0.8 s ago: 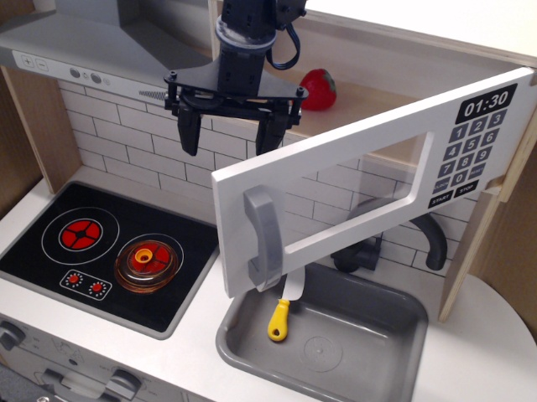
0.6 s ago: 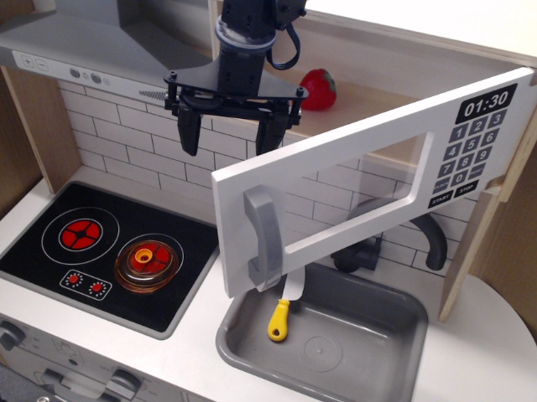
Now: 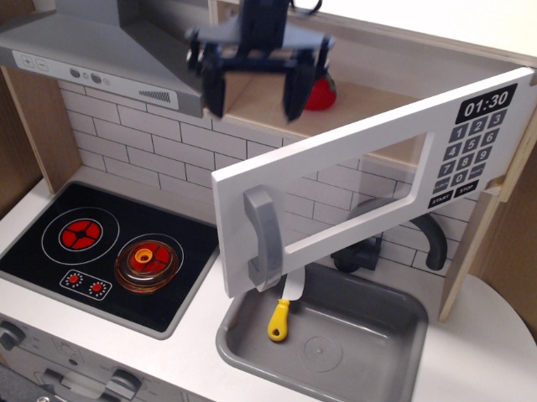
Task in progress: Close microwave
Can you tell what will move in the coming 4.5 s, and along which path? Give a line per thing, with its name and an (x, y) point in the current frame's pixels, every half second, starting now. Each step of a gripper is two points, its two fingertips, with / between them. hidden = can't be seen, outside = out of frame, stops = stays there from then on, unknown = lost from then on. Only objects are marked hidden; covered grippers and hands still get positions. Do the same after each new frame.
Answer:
white microwave door: (379, 183) (379, 183) (379, 183) (373, 174) (363, 158) (360, 127) (365, 102) (370, 91) stops
black robot gripper: (216, 117)/(291, 121) (259, 85)/(346, 88) (319, 155)/(421, 174) (326, 186)/(424, 206) (297, 189)/(378, 201) (292, 143)/(366, 151) (293, 111)/(361, 118) (299, 102)/(364, 108) (239, 141)/(308, 150) (176, 195)/(248, 212)

